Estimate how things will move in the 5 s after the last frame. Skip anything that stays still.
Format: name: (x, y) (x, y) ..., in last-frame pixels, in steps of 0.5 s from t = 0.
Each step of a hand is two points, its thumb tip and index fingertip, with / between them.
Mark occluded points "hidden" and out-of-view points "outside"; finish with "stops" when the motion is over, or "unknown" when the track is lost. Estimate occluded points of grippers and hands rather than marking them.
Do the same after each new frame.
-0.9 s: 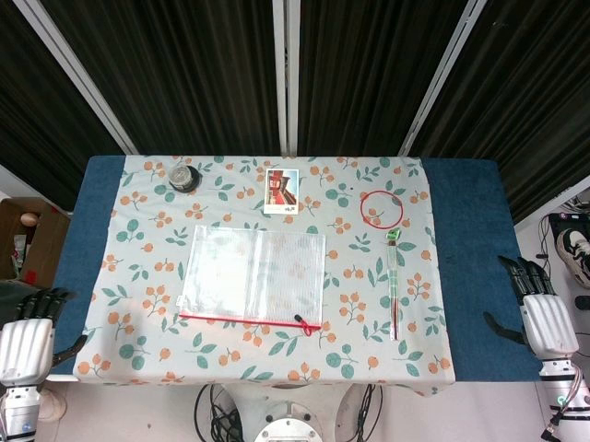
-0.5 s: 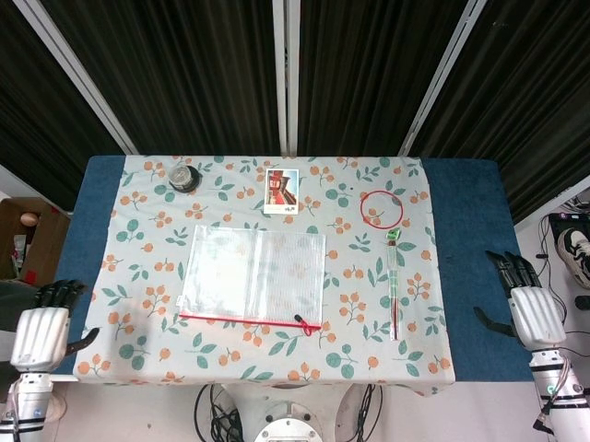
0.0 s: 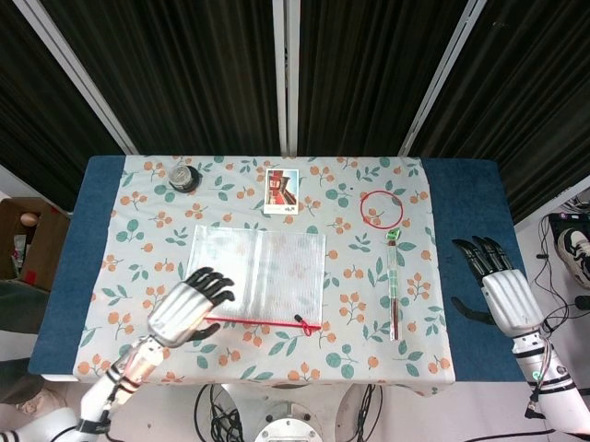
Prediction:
clear mesh pouch with red zipper: (255, 276) (255, 276) (255, 276) (255, 276) (255, 276) (251, 272) (238, 264) (231, 262) (230, 260) (230, 255) (233, 249)
left hand: (218, 325)/(232, 298) (291, 335)/(311, 313) (301, 331)/(317, 312) (304, 329)/(319, 313) (301, 327)/(317, 311) (287, 307)/(294, 290) (254, 296)/(255, 281) (241, 291)/(240, 278) (236, 289)/(235, 277) (230, 290)/(228, 278) (227, 293)/(225, 280)
right hand: (453, 297)/(453, 240) (456, 306)/(458, 249) (457, 306)/(459, 249) (458, 307)/(461, 251) (457, 306)/(460, 250) (441, 301)/(436, 245) (363, 290)/(338, 250) (286, 294)/(262, 271) (268, 293)/(254, 281) (258, 280)/(252, 274) (249, 262)/(243, 258)

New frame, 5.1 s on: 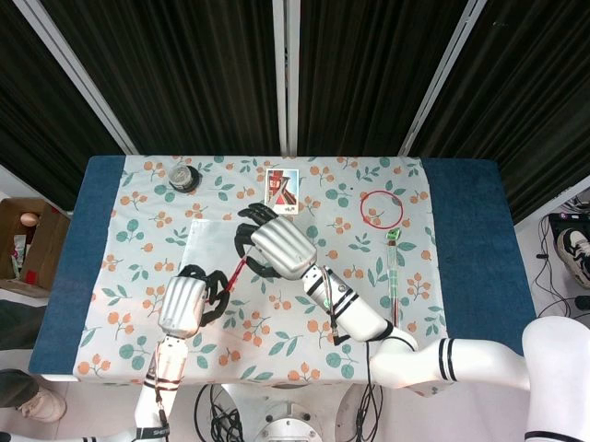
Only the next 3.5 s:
clear mesh pouch with red zipper: (233, 248) (253, 240) (279, 236) (279, 246) (276, 271) (286, 281) stops
left hand: (227, 294)/(224, 281) (218, 298)/(218, 288) (211, 299)/(211, 290) (193, 292)/(192, 281) (172, 286)/(162, 240) (150, 283)/(132, 228) (127, 295)/(107, 241) (82, 315)/(65, 262)
right hand: (247, 259)/(242, 254) (258, 245)/(254, 241) (281, 238)/(276, 233) (280, 241)/(275, 237) (284, 284)/(277, 282) (328, 320)/(315, 309) (395, 320)/(366, 269) (463, 294)/(466, 234)

